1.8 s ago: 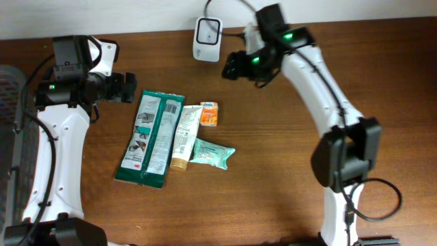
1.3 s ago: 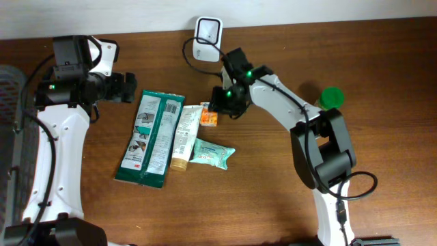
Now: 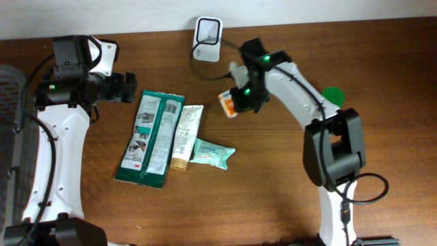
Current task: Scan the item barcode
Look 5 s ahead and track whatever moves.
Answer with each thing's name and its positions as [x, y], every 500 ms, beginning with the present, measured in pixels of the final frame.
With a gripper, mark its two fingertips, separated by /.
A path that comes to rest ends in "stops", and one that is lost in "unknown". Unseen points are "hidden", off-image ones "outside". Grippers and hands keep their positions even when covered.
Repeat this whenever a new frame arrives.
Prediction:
small orange packet: [229, 104] [240, 103] [243, 92] [246, 92] [246, 92] [262, 92] [263, 92] [262, 98] [260, 103] [261, 103] [249, 98]
robot's right gripper: [237, 108]/[238, 108] [218, 106]/[221, 105] [257, 96]/[260, 96] [228, 76]/[234, 75] [231, 84]/[231, 84] [258, 98]/[259, 98] [270, 81]/[278, 79] [268, 97]/[273, 98] [265, 103]/[272, 103] [266, 101]/[273, 101] [266, 108]/[266, 108]

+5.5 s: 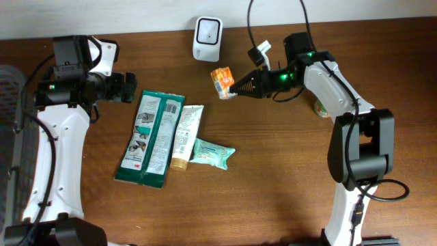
small orange packet: [223, 83] hidden hidden hidden [206, 26] [209, 24] [247, 56] [285, 88] [318, 115] stops
jar with green lid: [329, 102] [329, 102] [329, 102] [329, 102] [329, 102] [329, 102] hidden hidden hidden [339, 100] [339, 100]
robot's right gripper: [232, 89]/[232, 89] [232, 86]/[232, 86] [218, 82]/[218, 82] [211, 13]/[211, 13] [213, 31]/[213, 31] [227, 27]/[227, 27] [284, 103]/[284, 103] [320, 116]/[329, 117] [249, 120]/[249, 120] [207, 148]/[207, 148] [208, 151]/[214, 151]

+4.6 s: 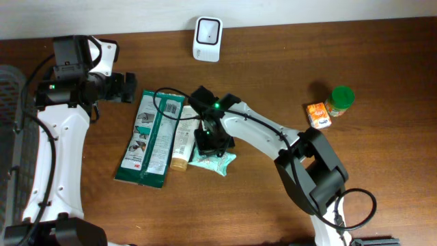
mint green wipes pack: [212, 159] [215, 160] [216, 155] [216, 145] [216, 144] [222, 136] [252, 103] [245, 106] [249, 112] [253, 118] [252, 118]
robot's right gripper: [207, 154]/[207, 154] [209, 151]/[214, 150] [203, 187]/[208, 185] [225, 132]/[230, 131] [220, 133]/[236, 130] [222, 138]/[222, 138] [277, 93]/[278, 93] [246, 121]/[257, 115] [249, 109]/[251, 108] [245, 120]/[253, 119] [262, 95]/[278, 95]

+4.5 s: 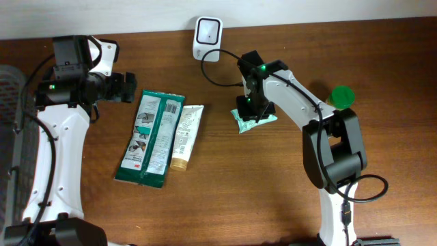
mint green wipes pack: [253, 118] [252, 118] [251, 119] [249, 120] hidden hidden [210, 14] [242, 25] [295, 44] [341, 122] [342, 152]
robot's right gripper: [245, 120]/[253, 119] [262, 95]/[278, 95] [256, 106]/[266, 107] [254, 114]/[254, 114] [267, 80]/[267, 79] [224, 9]/[224, 8] [207, 14]/[207, 13] [210, 8]/[210, 8] [311, 40]/[312, 40] [352, 115]/[353, 116] [267, 71]/[291, 76]

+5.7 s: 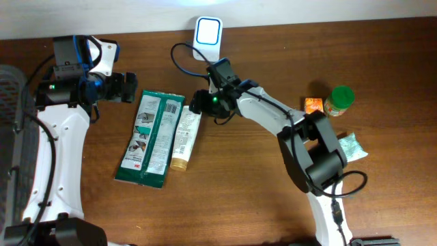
white tube with gold cap: [186, 137] [207, 144] [229, 151] [238, 156] [249, 157] [252, 157] [251, 158] [244, 139] [244, 139] [232, 150] [219, 161]
robot's right gripper: [190, 108]/[205, 111] [228, 116]/[228, 116] [241, 132]/[258, 129] [216, 135]/[216, 135] [277, 135]/[278, 135] [251, 151]/[252, 151] [245, 180]/[245, 180] [231, 135]/[233, 135] [252, 125]/[254, 125] [233, 150]/[239, 150] [218, 144]/[221, 143]

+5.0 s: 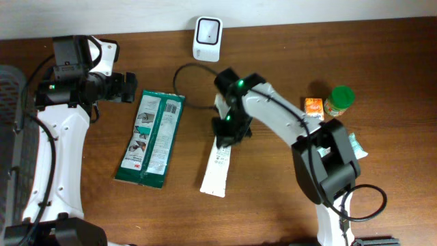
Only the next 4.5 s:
white tube with gold cap: [218, 162] [216, 161] [228, 149] [240, 138] [239, 136] [237, 135] [234, 119] [228, 76] [228, 24] [228, 34]
robot's right gripper: [218, 148]/[220, 148] [212, 164]/[213, 164] [233, 121]/[240, 121] [261, 119]/[268, 120] [248, 121]/[260, 122] [237, 142]/[239, 142] [232, 121]/[232, 121] [238, 112]/[238, 112] [235, 29]/[235, 29] [239, 40]/[239, 40]

